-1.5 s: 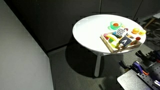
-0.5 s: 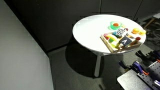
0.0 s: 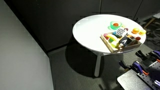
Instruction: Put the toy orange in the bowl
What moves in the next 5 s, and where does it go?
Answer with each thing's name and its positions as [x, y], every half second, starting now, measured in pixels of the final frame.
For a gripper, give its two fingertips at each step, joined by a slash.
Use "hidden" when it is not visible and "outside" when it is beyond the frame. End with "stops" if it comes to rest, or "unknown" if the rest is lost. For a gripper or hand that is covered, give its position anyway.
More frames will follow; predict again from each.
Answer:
gripper: outside outside/[153, 11] [159, 13]/[150, 14] [159, 13]/[150, 14] [158, 16]/[149, 17] [153, 18]/[144, 19] [147, 18]/[138, 19] [142, 19]/[134, 20] [139, 20]/[132, 21] [139, 20]/[132, 21] [138, 21]/[130, 22]

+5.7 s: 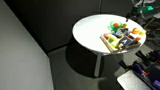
green translucent bowl: [116, 25] [116, 25] [116, 25] [116, 25] [116, 25] [116, 25] [116, 25] [117, 26] [118, 26] [119, 26] [120, 26]
small red toy fruit: [116, 25] [116, 25] [116, 25] [116, 25] [116, 25] [116, 25] [116, 25] [117, 26] [118, 26] [119, 26] [120, 26]
gripper: [133, 21]/[127, 22] [130, 21]/[123, 22] [127, 22]/[121, 23] [126, 23]/[120, 24] [127, 23]/[121, 25] [127, 24]/[121, 25] [128, 24]/[122, 25] [129, 24]/[123, 25] [130, 25]/[124, 26] [131, 26]/[125, 27] [132, 26]/[126, 26]

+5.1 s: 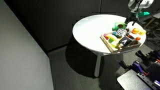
gripper: [132, 25]/[126, 26] [134, 25]/[128, 26] [136, 25]/[129, 26] [138, 25]/[132, 27] [139, 25]/[133, 27] [138, 26]/[133, 27] [138, 26]/[133, 28] [139, 27]/[134, 29] [140, 28]/[135, 30] [139, 30]/[135, 31] [139, 30]/[135, 31]

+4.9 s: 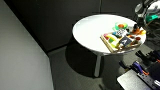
toy orange: [136, 31] [135, 30] [134, 27] [132, 24] [128, 22] [124, 22] [121, 23] stops
gripper: [139, 30]/[135, 31] [138, 29]/[134, 31] [137, 27]/[133, 28] [135, 24]/[131, 25] [131, 22]/[127, 23] [126, 20]/[123, 22] [123, 23]/[120, 25] [123, 23]/[119, 25] [124, 21]/[120, 24] [127, 21]/[122, 23] [131, 22]/[125, 24]

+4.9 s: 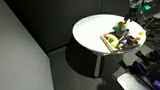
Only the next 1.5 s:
gripper: [130, 22]/[125, 24] [134, 22]/[128, 24] [136, 20]/[130, 22] [137, 19]/[131, 21]

